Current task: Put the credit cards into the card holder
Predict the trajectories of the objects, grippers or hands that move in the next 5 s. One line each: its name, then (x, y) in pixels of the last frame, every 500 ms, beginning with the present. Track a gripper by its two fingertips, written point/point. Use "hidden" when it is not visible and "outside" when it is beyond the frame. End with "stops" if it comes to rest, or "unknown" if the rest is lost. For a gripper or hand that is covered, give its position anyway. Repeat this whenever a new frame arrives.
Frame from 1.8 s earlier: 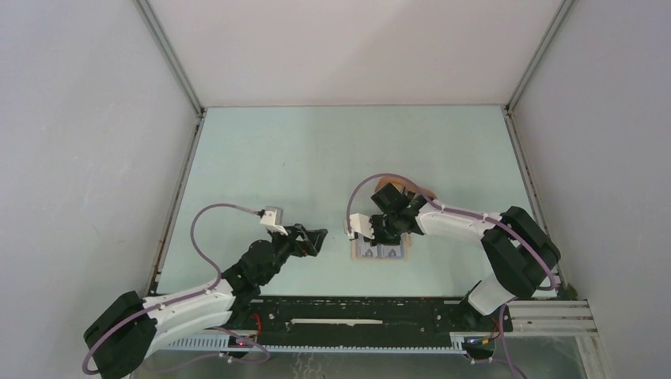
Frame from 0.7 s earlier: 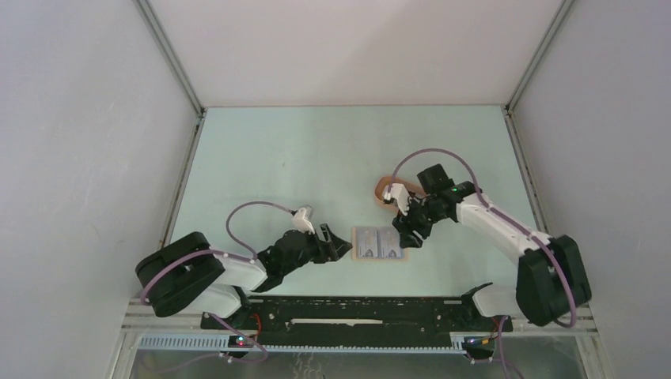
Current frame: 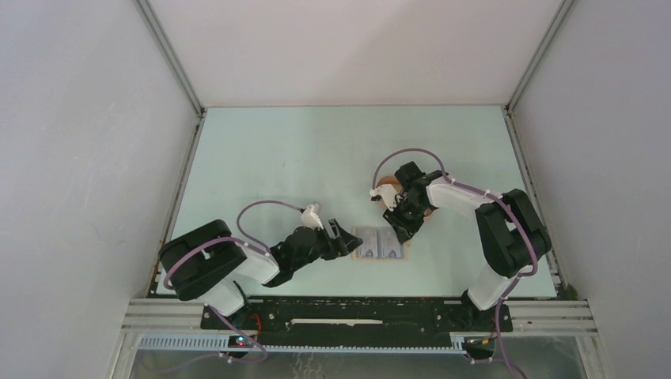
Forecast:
tan folding card holder: (380, 243) (379, 243) (379, 244) (379, 244) (368, 239) (363, 238) (360, 238) (372, 238) (376, 238) stops
robot's left gripper: (346, 244)/(361, 241) (353, 244)/(369, 240) (360, 248)/(369, 246) (362, 244)/(362, 244) (352, 240)/(353, 240) (349, 240)/(350, 240) (345, 240)/(346, 240) (359, 238)/(366, 238) (376, 237)/(388, 237) (381, 235)/(383, 235) (384, 235)/(385, 235)
robot's right gripper: (401, 241)/(404, 237) (401, 241)/(403, 238) (401, 241)/(403, 238) (398, 237)/(402, 231) (389, 241)/(397, 227) (382, 240)/(390, 233) (385, 234)/(385, 234) (386, 229)/(386, 229) (388, 226)/(388, 226) (387, 223)/(387, 223) (381, 228)/(384, 227)

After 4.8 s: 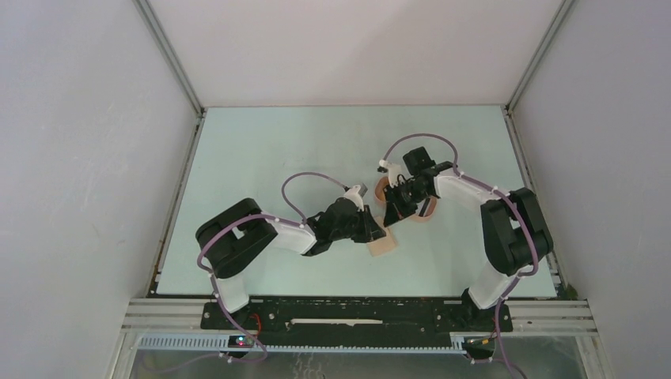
robot's left gripper: (384, 234)/(385, 234) (384, 235)/(384, 235) (382, 236)/(382, 236) (382, 236)/(382, 236) (382, 236)/(382, 236) (377, 230)/(378, 230) (367, 235)/(369, 235) (371, 236)/(372, 236) stops

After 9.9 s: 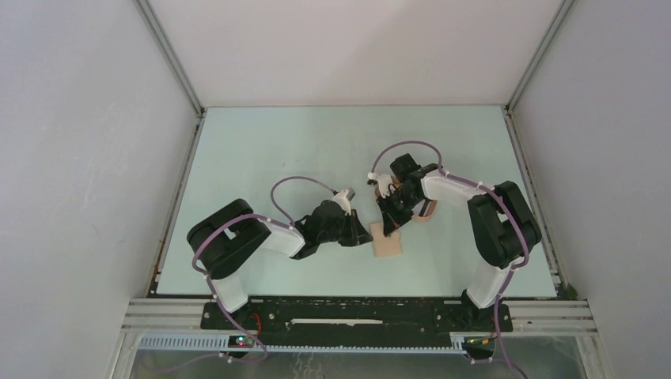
robot's left gripper: (372, 238)/(372, 238) (372, 238)/(372, 238) (365, 236)/(366, 236) (336, 224)/(342, 226) (332, 227)/(338, 229) (336, 226)/(340, 228) (355, 243)/(360, 245) (365, 245)/(370, 247) (373, 250)/(376, 250) (366, 245)/(371, 247) (327, 214)/(349, 224)
robot's right gripper: (386, 234)/(386, 234) (384, 237)/(389, 234) (390, 231)/(395, 223) (392, 238)/(396, 230) (392, 240)/(396, 233) (394, 236)/(394, 236) (395, 236)/(395, 236) (391, 238)/(391, 238) (383, 229)/(383, 229) (387, 222)/(390, 218) (378, 230)/(385, 216)

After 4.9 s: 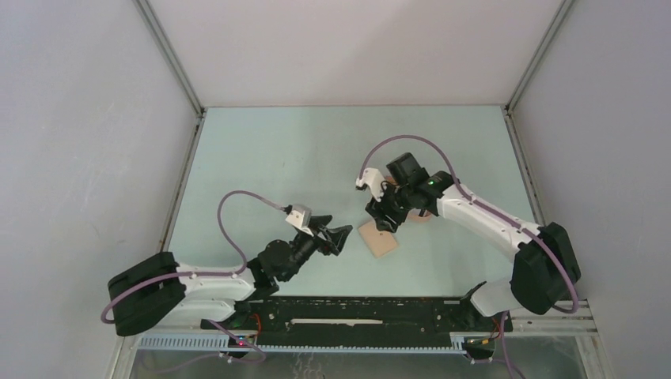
robot's left gripper: (332, 216)/(351, 226) (315, 212)/(341, 221) (312, 213)/(338, 221) (313, 212)/(338, 220) (313, 211)/(338, 220) (327, 221)/(345, 229) (354, 230)/(365, 236) (362, 231)/(369, 234) stops
robot's right gripper: (379, 227)/(386, 214) (385, 231)/(389, 222) (386, 231)/(389, 226) (384, 230)/(386, 226) (385, 227)/(385, 227) (384, 227)/(384, 227) (382, 229)/(382, 229) (382, 233)/(382, 233) stops

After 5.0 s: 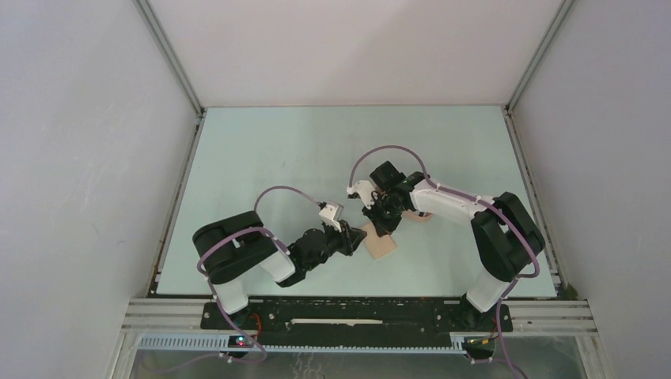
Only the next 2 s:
robot's left gripper: (363, 230)/(366, 232) (362, 229)/(365, 230) (358, 229)/(360, 230) (355, 229)/(358, 230) (344, 219)/(356, 226)
robot's right gripper: (379, 235)/(379, 235) (379, 236)/(379, 236) (379, 237)/(379, 237) (377, 243)/(380, 239) (392, 213)/(404, 195)

